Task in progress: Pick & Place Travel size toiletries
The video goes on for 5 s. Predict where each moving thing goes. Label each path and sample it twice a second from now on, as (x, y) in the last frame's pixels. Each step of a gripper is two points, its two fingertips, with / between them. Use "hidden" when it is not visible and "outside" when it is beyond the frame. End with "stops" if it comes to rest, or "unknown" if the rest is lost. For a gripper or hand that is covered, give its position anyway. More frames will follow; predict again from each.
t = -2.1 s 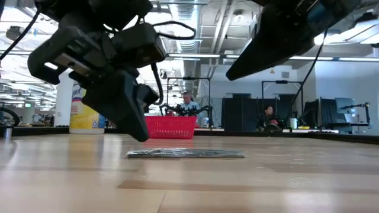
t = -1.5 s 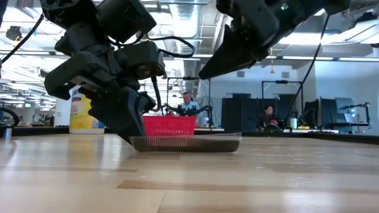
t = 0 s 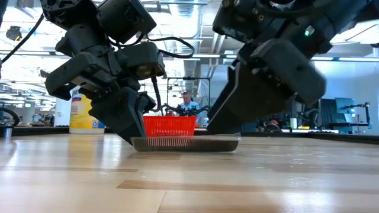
black comb in clear wrapper: (185, 143) (185, 142) (184, 141) (184, 139) (185, 138) (187, 129) (187, 113) (184, 94) (182, 79) (182, 83) (181, 87)
robot's left gripper: (142, 154)/(142, 154) (142, 153)/(142, 153) (142, 153)/(142, 153) (144, 152)/(144, 152) (144, 90)/(143, 90) (122, 47)/(121, 46) (122, 44)/(121, 43) (122, 44)/(121, 43) (122, 44)/(121, 43) (122, 42)/(122, 41) (140, 60)/(140, 60)
robot's right gripper: (213, 129)/(212, 117) (191, 158)/(194, 136) (183, 153)/(189, 139) (188, 162)/(188, 161) (187, 160)/(187, 159) (184, 138)/(184, 138) (190, 124)/(190, 123) (177, 74)/(177, 74) (175, 82)/(175, 82) (171, 76)/(171, 76) (174, 80)/(174, 80)

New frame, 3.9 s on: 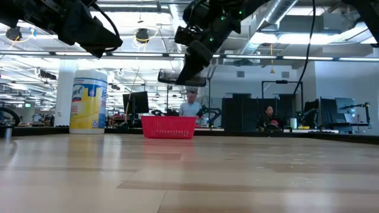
black comb in clear wrapper: (182, 79) (182, 82) (181, 86) (181, 90) (169, 90) (167, 96) hidden hidden hidden hidden hidden
robot's left gripper: (122, 44)/(121, 43) (122, 43)/(121, 42) (136, 52)/(135, 52) (145, 82)/(145, 82) (144, 83)/(144, 83) (145, 81)/(145, 81) (143, 85)/(143, 85) (143, 84)/(143, 84) stops
robot's right gripper: (176, 82)/(176, 82) (170, 77)/(170, 77) (174, 77)/(174, 77) (177, 94)/(177, 94) (163, 99)/(163, 99) (162, 106)/(162, 106) (163, 111)/(163, 111) (165, 115)/(165, 115) (165, 116)/(166, 116) (165, 100)/(166, 99) (163, 90)/(165, 92)

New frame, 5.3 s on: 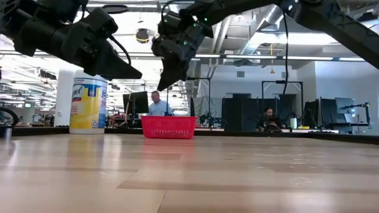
robot's left gripper: (142, 77)/(141, 76) (136, 70)/(135, 70) (136, 68)/(136, 68) (137, 68)/(136, 68) (137, 67)/(137, 66) (137, 66)/(137, 66) (137, 66)/(137, 65) (138, 66)/(137, 65) (138, 65)/(137, 65) (138, 65)/(137, 65) (121, 32)/(120, 32)
robot's right gripper: (160, 91)/(160, 91) (157, 86)/(157, 86) (162, 80)/(162, 80) (181, 97)/(181, 97) (209, 69)/(209, 69) (241, 66)/(241, 66) (260, 47)/(260, 47) (268, 41)/(268, 41) (281, 42)/(281, 42) (290, 49)/(290, 49) (292, 60)/(292, 60)

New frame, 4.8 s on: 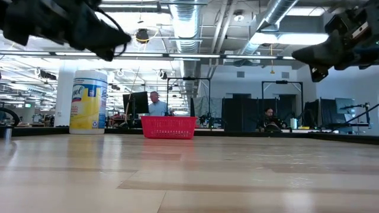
robot's left gripper: (132, 43)/(131, 42) (103, 20)/(102, 19) (83, 10)/(82, 10) (72, 29)/(71, 29) (79, 58)/(78, 58) (78, 78)/(78, 77) (82, 68)/(81, 67) (82, 67)/(81, 67) (93, 44)/(92, 43) (94, 27)/(93, 27) (94, 26)/(93, 26)

